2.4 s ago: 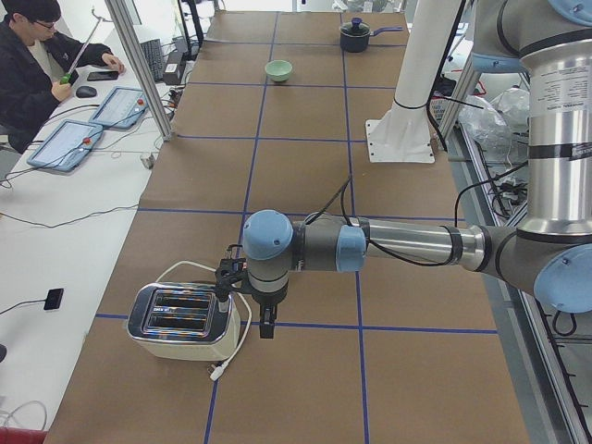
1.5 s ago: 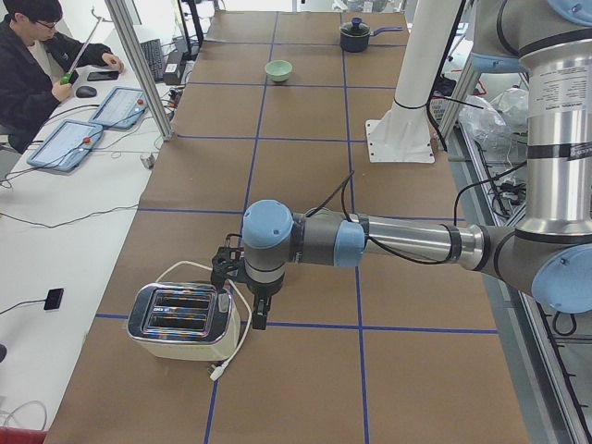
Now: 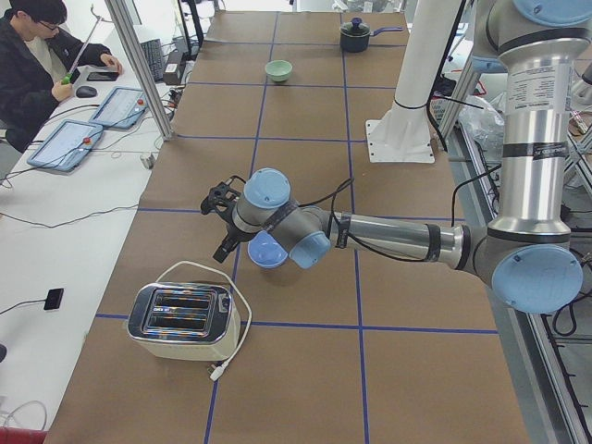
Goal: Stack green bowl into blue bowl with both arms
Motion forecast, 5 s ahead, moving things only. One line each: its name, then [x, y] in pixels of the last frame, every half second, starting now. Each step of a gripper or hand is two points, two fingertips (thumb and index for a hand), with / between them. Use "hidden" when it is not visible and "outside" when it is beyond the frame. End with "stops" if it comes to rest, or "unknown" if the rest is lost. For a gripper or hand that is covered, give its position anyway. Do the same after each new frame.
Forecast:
blue bowl: [267, 251] [267, 251] [267, 252] [265, 238] [262, 213] [273, 181] [285, 149] [295, 125] [297, 131] stops
hand on the right: [111, 66]/[119, 72] [111, 66]/[119, 72] [110, 66]/[119, 72] [108, 64]/[116, 69] [104, 61]/[111, 63] stops
robot's left gripper: [225, 254]/[242, 229] [246, 267]/[255, 242] [253, 275]/[262, 252] [258, 268]/[261, 261] [259, 228]/[259, 227] [267, 160]/[267, 159] [285, 137]/[286, 136] [292, 136]/[292, 135] [294, 139]/[294, 138] [290, 140]/[292, 132] [260, 140]/[268, 124]

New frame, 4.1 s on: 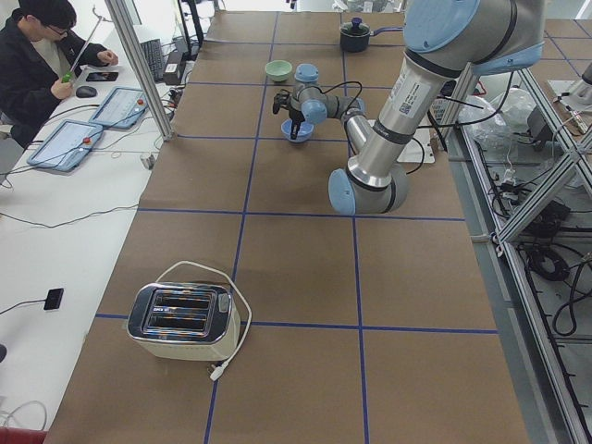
green bowl: [278, 70] [278, 70] [278, 70] [278, 70] [278, 70] [278, 70] [278, 70] [279, 71] [279, 71] [270, 73] [266, 79]
robot's left gripper: [293, 140]/[294, 138] [288, 139]/[291, 130] [256, 144]/[264, 128] [218, 209]/[234, 190] [234, 300]/[246, 268] [259, 327]/[265, 291] [257, 326]/[263, 290] [255, 326]/[262, 289] [256, 327]/[262, 290] [257, 327]/[263, 291] [259, 330]/[265, 294]
robot's right gripper: [290, 11]/[286, 6] [289, 11]/[285, 5] [282, 14]/[280, 8] [275, 23]/[274, 17] [273, 34]/[271, 26] [276, 47]/[275, 38] [277, 62]/[275, 54] [277, 66]/[276, 61] [277, 65]/[277, 65] [266, 64]/[266, 64] [266, 75]/[266, 74]

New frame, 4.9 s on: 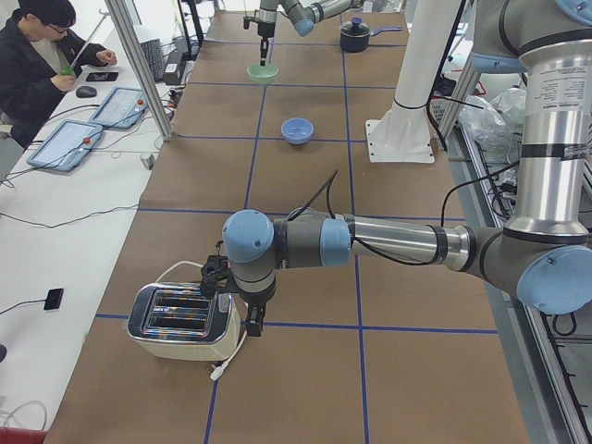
green bowl: [263, 74] [274, 92] [285, 111] [294, 125] [297, 128] stops
robot's right gripper: [263, 71]/[263, 71] [273, 91]/[273, 91] [289, 111]/[289, 110] [296, 116]/[296, 116] [299, 119]/[299, 118] [300, 120]/[300, 119] [294, 118]/[294, 114] [266, 87]/[268, 78] [257, 45]/[256, 36] [279, 17]/[276, 8] [299, 7]/outside

